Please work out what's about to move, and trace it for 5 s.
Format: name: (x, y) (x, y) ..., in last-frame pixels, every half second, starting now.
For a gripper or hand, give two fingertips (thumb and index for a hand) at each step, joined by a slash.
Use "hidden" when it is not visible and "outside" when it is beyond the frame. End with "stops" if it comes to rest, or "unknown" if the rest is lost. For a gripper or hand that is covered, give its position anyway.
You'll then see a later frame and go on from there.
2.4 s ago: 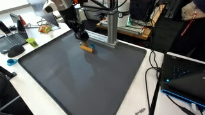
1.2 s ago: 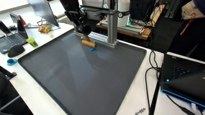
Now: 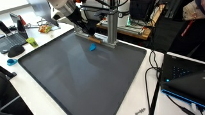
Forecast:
wooden roller with black grip block: (93, 36) (93, 40) (90, 44) (83, 47) (79, 46) (80, 42) (87, 28) (88, 26) (88, 26) (84, 33) (80, 42)
blue play dough: (93, 47) (92, 48) (89, 51) (86, 54) stops
human hand: outside outside outside outside outside outside outside outside outside (192, 1)/(194, 3) (189, 3)/(192, 7)
gripper: (85, 29)/(90, 31) (86, 35)/(90, 36) (81, 37)/(86, 39) (75, 39)/(80, 41) (72, 36)/(77, 39) (71, 34)/(77, 35) (80, 19)/(87, 18) (81, 16)/(88, 13) (80, 17)/(88, 15) (77, 26)/(83, 23) (75, 36)/(80, 33)

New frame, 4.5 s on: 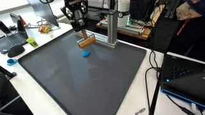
wooden roller with black grip block: (84, 33) (81, 42) (80, 45) (81, 45) (82, 46) (83, 46) (84, 46) (85, 47) (84, 46) (83, 45) (82, 44)
human hand: (193, 1)/(194, 3) (189, 3)/(192, 7) (189, 3)/(193, 7) (192, 2)/(196, 6) (194, 2)/(198, 5) (196, 2)/(200, 5) (197, 2)/(201, 5) (194, 2)/(198, 6) (187, 3)/(190, 7) (179, 3)/(182, 7) (177, 3)/(180, 8)
gripper: (77, 25)/(84, 22) (74, 36)/(80, 32) (75, 39)/(81, 36) (76, 40)/(82, 37) (77, 40)/(82, 37) (78, 40)/(83, 37) (79, 41)/(84, 37) (81, 41)/(86, 38) (79, 41)/(84, 37) (77, 39)/(83, 36) (77, 38)/(82, 35)

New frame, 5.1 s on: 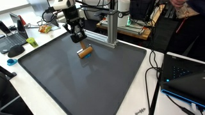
wooden roller with black grip block: (82, 44) (81, 43) (80, 43) (78, 42) (78, 41) (77, 29) (79, 27) (83, 27) (86, 26) (89, 24) (92, 21)
gripper: (76, 38)/(82, 35) (75, 37)/(81, 35) (75, 37)/(80, 34) (73, 37)/(78, 34) (73, 35)/(79, 32) (70, 22)/(77, 20) (72, 16)/(79, 15) (75, 14)/(81, 14) (80, 17)/(86, 17) (86, 18)/(91, 19) (88, 11)/(93, 11)

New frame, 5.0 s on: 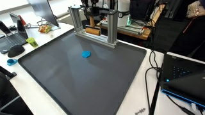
wooden roller with black grip block: (92, 21) (96, 17) (98, 17) (100, 17) (101, 16) stops
gripper: (88, 11)/(93, 11) (91, 6)/(97, 7) (93, 7)/(99, 8) (95, 6)/(100, 7) (98, 6)/(103, 6) (96, 5)/(103, 6) (93, 1)/(104, 3) outside/(103, 1) outside (83, 6)/(99, 7) (78, 24)/(94, 25)

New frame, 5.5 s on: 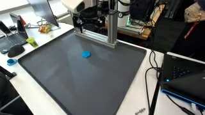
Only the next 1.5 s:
gripper: (82, 31)/(98, 31) (80, 24)/(97, 24) (72, 6)/(89, 5) (71, 0)/(87, 1)

